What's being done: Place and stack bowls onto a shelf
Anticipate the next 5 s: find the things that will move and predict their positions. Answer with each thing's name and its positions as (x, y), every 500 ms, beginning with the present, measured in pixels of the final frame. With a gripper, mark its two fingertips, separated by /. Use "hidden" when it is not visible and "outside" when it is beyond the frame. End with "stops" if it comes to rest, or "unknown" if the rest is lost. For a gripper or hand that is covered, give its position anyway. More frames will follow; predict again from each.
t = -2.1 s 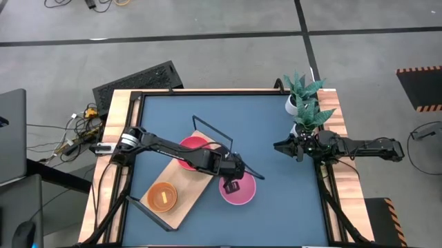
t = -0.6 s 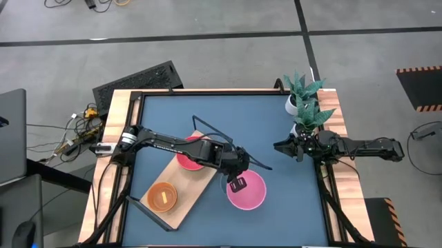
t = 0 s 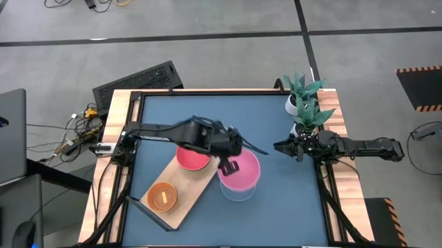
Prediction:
pink bowl: (239, 169) (202, 137) (198, 144) (194, 152) stops
robot's left gripper: (233, 151)/(233, 151) (191, 121)/(191, 121) (180, 130)/(180, 130) (182, 142)/(182, 142) (183, 141)/(185, 143) (188, 129)/(195, 134) (220, 154)/(222, 164) (237, 186)/(234, 197) (235, 193)/(232, 202) (229, 192)/(227, 199) (234, 199)/(234, 199)

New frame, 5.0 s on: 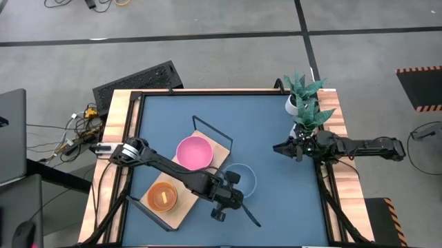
blue bowl: (238, 181) (249, 171) (200, 142) (186, 143) (190, 146) (193, 149) (196, 151) stops
robot's left gripper: (234, 199)/(234, 199) (242, 187)/(242, 187) (204, 162)/(204, 162) (196, 161)/(196, 161) (204, 169)/(204, 169) (205, 168)/(205, 168) (205, 167)/(205, 167) (205, 170)/(205, 170) (206, 166)/(208, 171) (204, 163)/(207, 169) (208, 155)/(211, 158)

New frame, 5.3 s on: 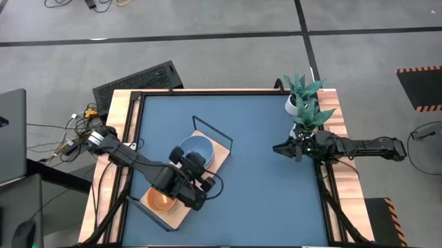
robot's left gripper: (206, 159)/(206, 159) (206, 164)/(206, 164) (214, 160)/(214, 160) (217, 160)/(217, 160) (179, 140)/(179, 140) (169, 156)/(169, 156) (159, 160)/(159, 160) (167, 169)/(167, 169) (167, 167)/(167, 167) (167, 165)/(167, 165) (163, 177)/(163, 177)
robot's right gripper: (275, 150)/(274, 148) (275, 150)/(274, 148) (276, 145)/(274, 143) (293, 145)/(287, 139) (297, 145)/(291, 138) (292, 145)/(286, 139) (301, 160)/(294, 152) (290, 162)/(284, 154) (284, 165)/(279, 157) (280, 162)/(276, 153) (279, 159)/(276, 151)

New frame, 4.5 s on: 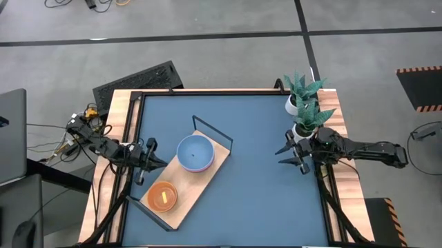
robot's left gripper: (167, 165)/(167, 165) (163, 177)/(163, 177) (170, 164)/(170, 164) stops

